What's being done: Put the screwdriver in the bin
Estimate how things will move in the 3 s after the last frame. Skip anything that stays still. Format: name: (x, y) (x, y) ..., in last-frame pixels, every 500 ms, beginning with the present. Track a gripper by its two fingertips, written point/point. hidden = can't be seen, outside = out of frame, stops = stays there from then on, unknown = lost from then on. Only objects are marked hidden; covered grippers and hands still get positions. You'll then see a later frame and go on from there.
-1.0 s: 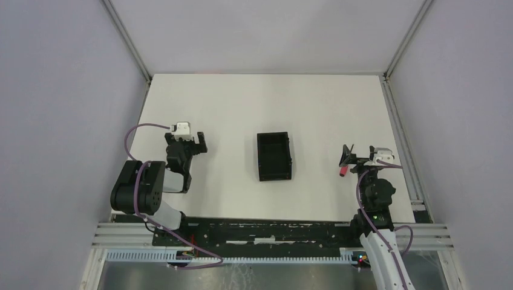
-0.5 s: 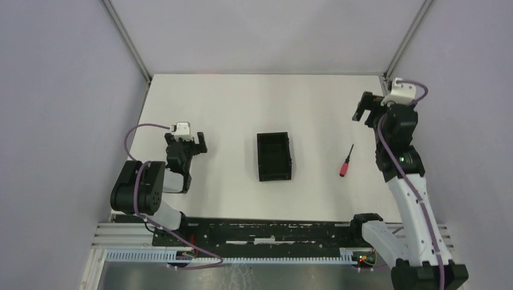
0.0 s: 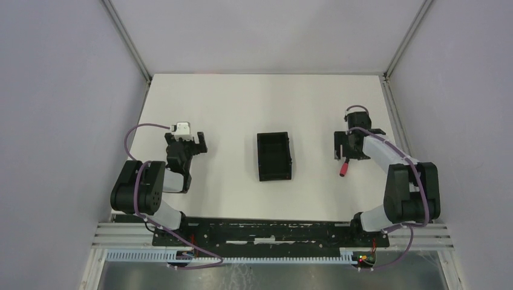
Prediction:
red-handled screwdriver: (346, 162) (345, 159) (299, 135) (277, 143) (275, 156) (276, 160) (277, 161)
right gripper: (337, 158)/(361, 158) (343, 159)/(349, 159) (297, 139)/(302, 137) (276, 146)/(281, 143) (273, 155)/(280, 152) (273, 148)/(288, 144) (312, 161)/(342, 160)

